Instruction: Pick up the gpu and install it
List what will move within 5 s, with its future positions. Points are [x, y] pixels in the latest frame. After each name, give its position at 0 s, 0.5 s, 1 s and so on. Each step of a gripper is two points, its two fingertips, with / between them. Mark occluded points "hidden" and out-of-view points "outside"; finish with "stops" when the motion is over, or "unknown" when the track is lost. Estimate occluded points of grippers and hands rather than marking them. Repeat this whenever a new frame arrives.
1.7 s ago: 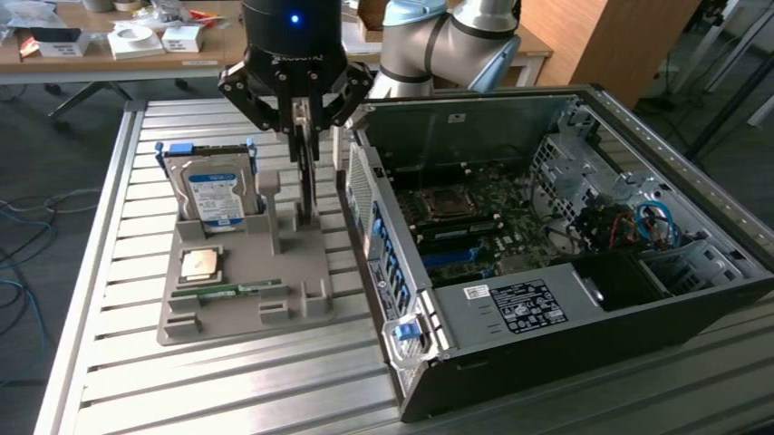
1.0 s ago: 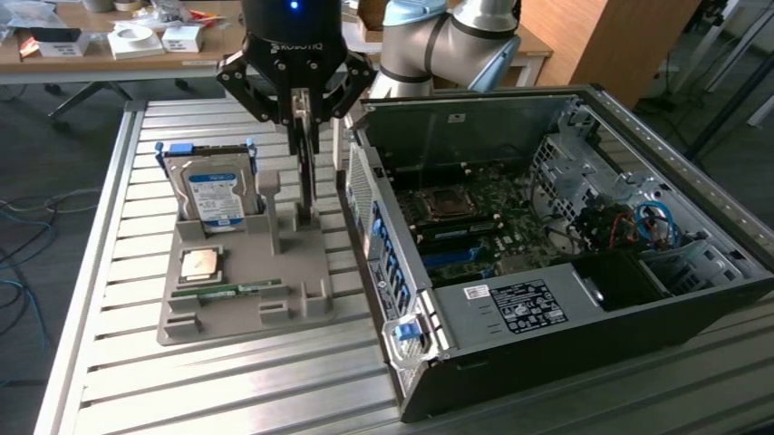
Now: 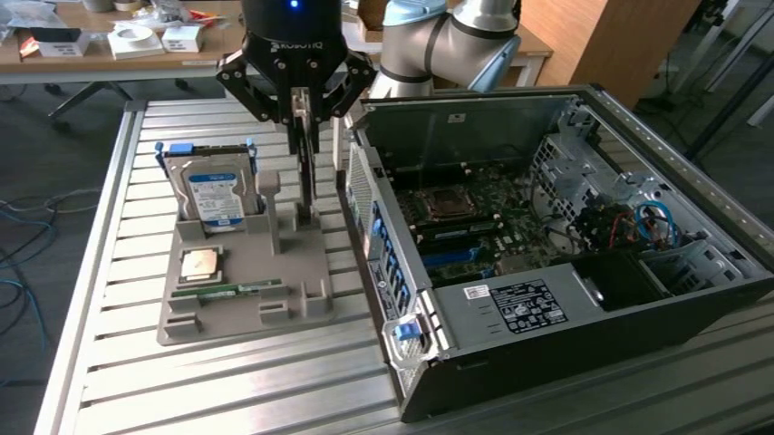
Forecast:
graphics card: [306, 152] [305, 148] [304, 142] [304, 134] [304, 133] [305, 132] [307, 132] [311, 132] [319, 131] [326, 131] [334, 130]
gripper: [312, 150]/[296, 152] [312, 147]/[296, 148] [312, 141]/[295, 142] [312, 135]/[295, 136] [312, 133]/[295, 134] [312, 133]/[295, 134] [313, 132]/[296, 133] [318, 132]/[301, 133] [324, 131]/[307, 132] [331, 131]/[314, 132] [339, 130]/[323, 131]

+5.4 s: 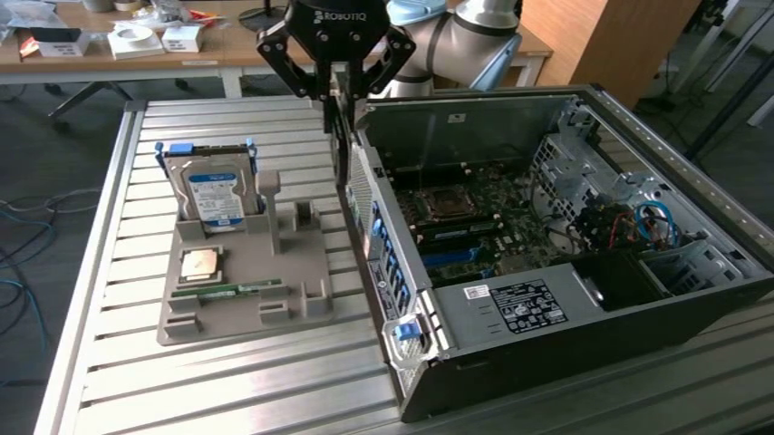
graphics card: [341, 130] [349, 130] [357, 129] [365, 129] [373, 128] [381, 128] [389, 128] [396, 127] [404, 127] [411, 126] [419, 126]
gripper: [346, 129]/[329, 130] [352, 129]/[336, 130] [360, 128]/[344, 129] [368, 127]/[352, 128] [376, 127]/[360, 128] [384, 126]/[368, 127] [391, 125]/[375, 126] [399, 124]/[383, 125] [406, 124]/[391, 125] [413, 123]/[398, 124] [419, 122]/[404, 123]

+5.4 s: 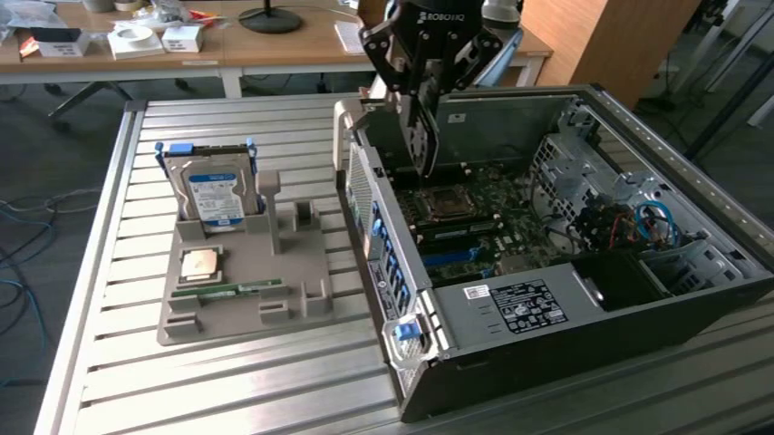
graphics card: [424, 126] [432, 125] [439, 124] [444, 123] [450, 123] [456, 123] [461, 122] [467, 121] [474, 121] [480, 120] [486, 120]
gripper: [425, 122]/[410, 122] [431, 121]/[416, 122] [437, 120]/[422, 121] [443, 120]/[429, 120] [449, 119]/[434, 120] [454, 118]/[440, 119] [460, 118]/[446, 119] [466, 117]/[452, 118] [473, 117]/[459, 117] [480, 116]/[466, 117] [486, 115]/[473, 116]

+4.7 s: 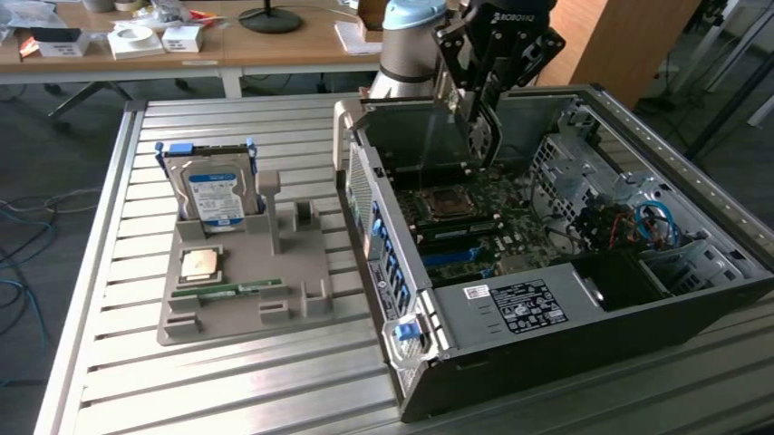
graphics card: [483, 120] [489, 119] [495, 119] [501, 118] [508, 117] [513, 116] [519, 115] [524, 114] [529, 113] [533, 112] [538, 112]
gripper: [483, 116]/[469, 116] [489, 115]/[475, 116] [495, 114]/[482, 115] [503, 114]/[490, 114] [510, 113]/[497, 113] [516, 112]/[503, 113] [522, 111]/[509, 112] [529, 110]/[516, 111] [534, 110]/[522, 110] [539, 109]/[526, 110] [543, 108]/[531, 109]

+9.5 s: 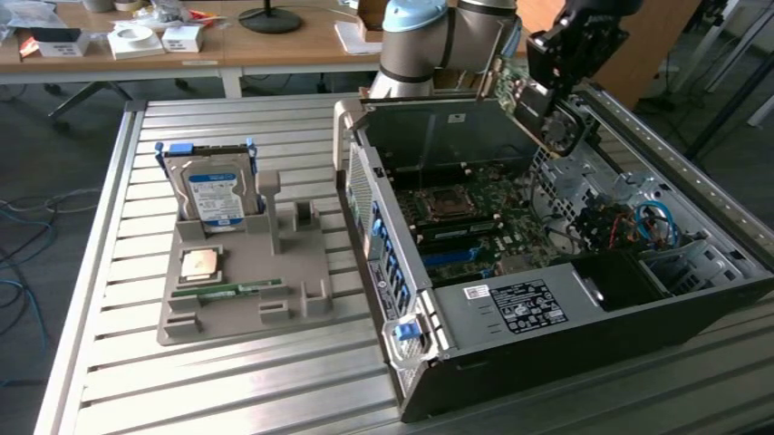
graphics card: [538, 109] [536, 109] [533, 109] [531, 109] [529, 109] [527, 109] stops

